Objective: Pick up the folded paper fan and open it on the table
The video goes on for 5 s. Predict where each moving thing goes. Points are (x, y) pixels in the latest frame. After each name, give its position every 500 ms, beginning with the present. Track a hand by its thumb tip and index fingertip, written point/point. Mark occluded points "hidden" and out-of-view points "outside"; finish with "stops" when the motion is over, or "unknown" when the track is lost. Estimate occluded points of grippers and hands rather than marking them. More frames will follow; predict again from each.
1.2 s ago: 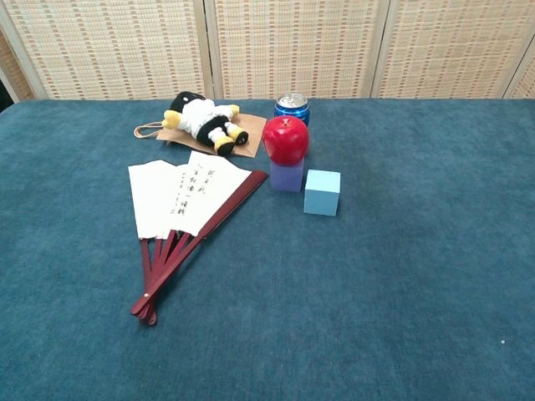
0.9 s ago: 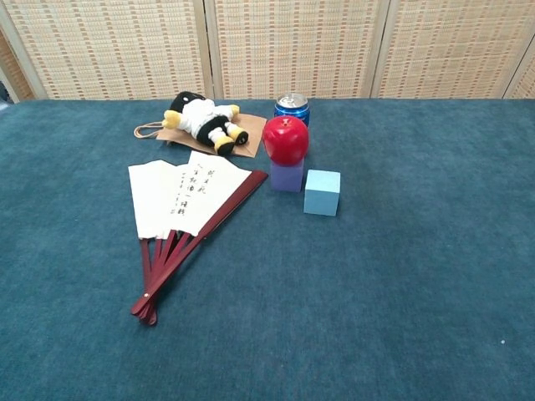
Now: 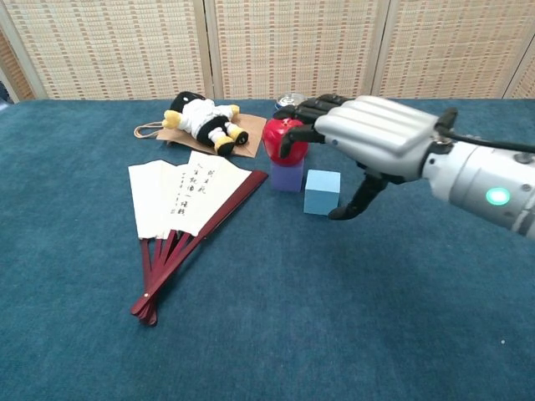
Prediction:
paper folding fan with dark red ribs: (183, 212) (183, 212) (183, 212) (177, 210) (167, 201) (146, 156) (117, 83) (113, 80) (103, 95) (102, 93) (110, 75)
right robot hand: (332, 216)/(283, 155) (267, 228)/(234, 188) (224, 233)/(205, 203) (204, 229)/(192, 209) (188, 216)/(180, 205) (155, 148)/(151, 134) (128, 49)/(121, 21) (112, 36)/(108, 5) (99, 51)/(98, 27) (110, 34)/(109, 13) (158, 19)/(157, 5)
left robot hand: outside outside outside outside outside outside outside (56, 168)/(61, 150) (84, 148)/(63, 130) (67, 135)/(42, 124) (31, 125)/(15, 112)

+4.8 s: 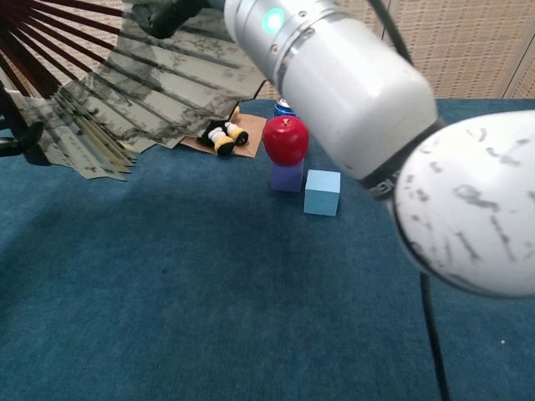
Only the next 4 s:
paper folding fan with dark red ribs: (113, 82) (104, 60) (114, 104) (114, 147) (110, 206) (79, 231) (74, 244) (71, 217) (81, 239)
right robot hand: (138, 13)/(135, 0) (197, 33)/(199, 16) (220, 94)/(213, 77) (247, 150)/(217, 95) (325, 208)/(268, 125) (414, 222)/(344, 134) (457, 220)/(389, 130) (488, 223)/(415, 132) (503, 233)/(428, 137)
left robot hand: (39, 126)/(17, 119) (15, 122)/(12, 98) outside (12, 202)/(10, 156) outside outside outside outside outside

